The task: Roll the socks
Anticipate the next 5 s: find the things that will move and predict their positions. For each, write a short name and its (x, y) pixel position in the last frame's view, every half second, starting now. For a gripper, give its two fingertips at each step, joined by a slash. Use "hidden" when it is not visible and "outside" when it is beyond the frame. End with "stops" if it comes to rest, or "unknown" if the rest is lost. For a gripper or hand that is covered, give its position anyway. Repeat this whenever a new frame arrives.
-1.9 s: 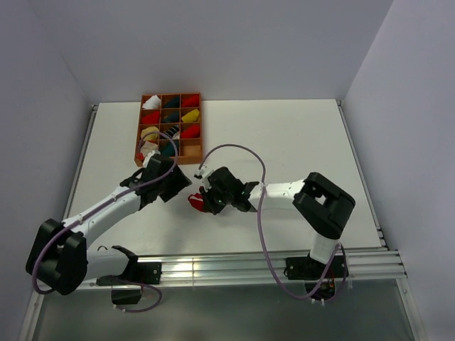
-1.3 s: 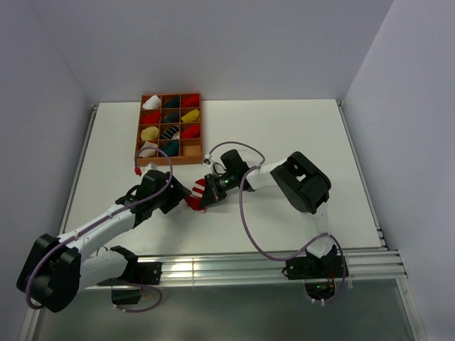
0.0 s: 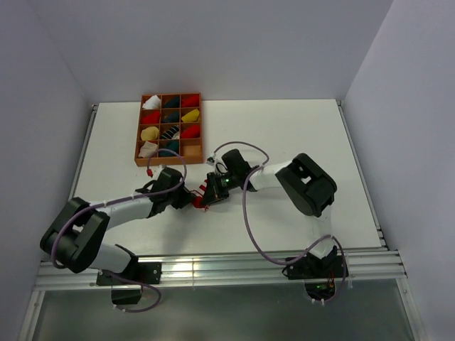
red and white striped socks: (202, 195) (207, 197) (212, 196) (211, 196) (211, 193) (206, 195) (202, 194) (200, 194) (201, 194) (204, 195) (205, 195)
robot's left gripper: (192, 198)/(194, 196) (198, 197)/(201, 195) (196, 201)/(199, 199) (195, 201)/(198, 199) (192, 197)/(200, 193) (180, 192)/(192, 184) (186, 199)/(197, 190) (185, 202)/(194, 192) (190, 197)/(194, 192) (196, 193)/(197, 192) (194, 195)/(195, 195)
robot's right gripper: (201, 205)/(202, 205) (209, 199)/(216, 195) (198, 211)/(205, 203) (198, 210)/(202, 204) (203, 204)/(203, 204) (205, 200)/(205, 200) (203, 199)/(203, 199) (202, 200)/(202, 200) (203, 199)/(203, 199) (207, 203)/(216, 197) (196, 213)/(205, 202)

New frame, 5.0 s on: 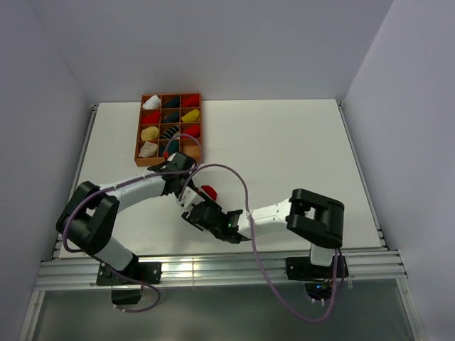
red and white striped socks: (205, 195) (204, 195) (201, 195) (199, 197) (198, 199) (199, 198) (198, 197) (197, 196) (193, 196) (188, 199) (188, 202)
robot's left gripper: (194, 196)/(195, 195) (194, 195)/(195, 194) (188, 191)/(200, 185) (181, 200)/(193, 192) (186, 201)/(195, 194) (193, 196)/(196, 194) (192, 196)/(196, 194) (192, 197)/(196, 195) (184, 192)/(195, 186) (173, 199)/(183, 190) (177, 202)/(186, 192)
robot's right gripper: (196, 214)/(205, 203) (201, 206)/(201, 206) (205, 203)/(205, 203) (202, 204)/(202, 204) (200, 205)/(200, 205) (202, 203)/(205, 201) (198, 207)/(206, 198) (198, 209)/(203, 202) (200, 202)/(200, 202) (198, 203)/(198, 203) (195, 206)/(195, 206)

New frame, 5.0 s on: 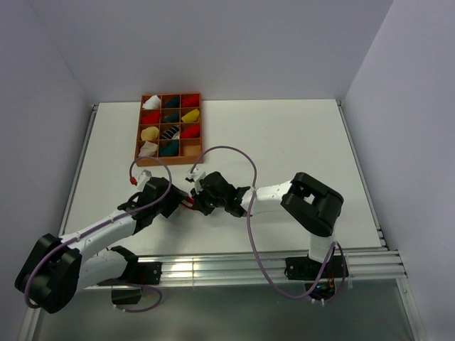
red and white striped socks: (188, 202) (186, 206) (186, 206) (187, 204) (191, 198) (193, 192) (185, 181) (189, 146) (191, 139) (189, 145) (189, 148)
robot's left gripper: (177, 204)/(186, 193) (178, 208)/(186, 197) (178, 207)/(186, 195) (179, 205)/(188, 194) (187, 197)/(191, 192) (192, 190)/(193, 190) (185, 172)/(186, 172) (189, 138)/(190, 138) (192, 134)/(193, 135) (193, 141)/(193, 141) (193, 146)/(193, 146)
robot's right gripper: (194, 207)/(194, 207) (192, 209)/(192, 209) (191, 211)/(191, 211) (192, 208)/(192, 208) (194, 206)/(194, 206) (200, 201)/(204, 200) (231, 175)/(246, 171) (269, 163)/(292, 164) (270, 170)/(294, 171) stops

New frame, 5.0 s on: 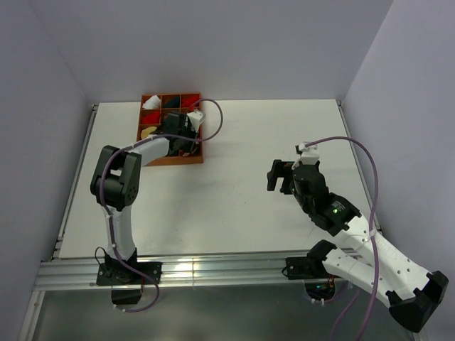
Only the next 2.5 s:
robot's left gripper: (193, 146)/(193, 147) (193, 148)/(194, 148) (190, 146)/(195, 149) (176, 123)/(195, 131) (81, 140)/(111, 128) (69, 188)/(91, 168)
robot's right gripper: (269, 173)/(293, 173) (270, 173)/(294, 173) (271, 173)/(295, 174) (281, 167)/(306, 169) (317, 162)/(344, 170) (328, 172)/(353, 180)

